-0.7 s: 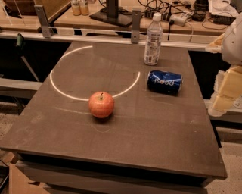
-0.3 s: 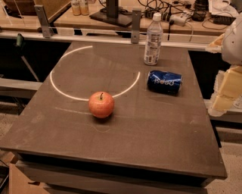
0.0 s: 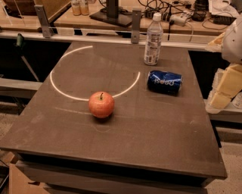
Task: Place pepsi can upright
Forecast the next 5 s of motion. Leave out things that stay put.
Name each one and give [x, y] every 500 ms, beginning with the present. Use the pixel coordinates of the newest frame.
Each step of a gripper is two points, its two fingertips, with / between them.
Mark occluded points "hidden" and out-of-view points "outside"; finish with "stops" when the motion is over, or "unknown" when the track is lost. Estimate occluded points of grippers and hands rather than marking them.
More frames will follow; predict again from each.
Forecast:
blue Pepsi can: [165, 82] [165, 82] [165, 82] [165, 82] [165, 82] [165, 82] [164, 81] [170, 68] [172, 63] [171, 62] [166, 64]
robot gripper: [212, 110]/[206, 48] [201, 103]/[200, 51] [187, 99]/[188, 54] [172, 97]/[174, 58] [161, 94]/[166, 61] [157, 90]/[162, 68] [155, 86]/[159, 70] [160, 73]/[165, 57] [163, 67]/[168, 52] [164, 66]/[168, 50] [161, 67]/[164, 52]

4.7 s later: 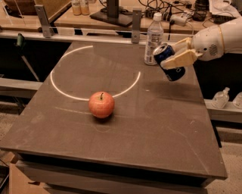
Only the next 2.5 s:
blue Pepsi can: [169, 62] [165, 64] [161, 66] [157, 69] [156, 72] [159, 74]
robot gripper: [162, 66]/[166, 50] [160, 68]/[163, 53] [157, 70]/[160, 55] [155, 72]/[157, 58] [154, 75]/[156, 61] [159, 81]/[154, 57]

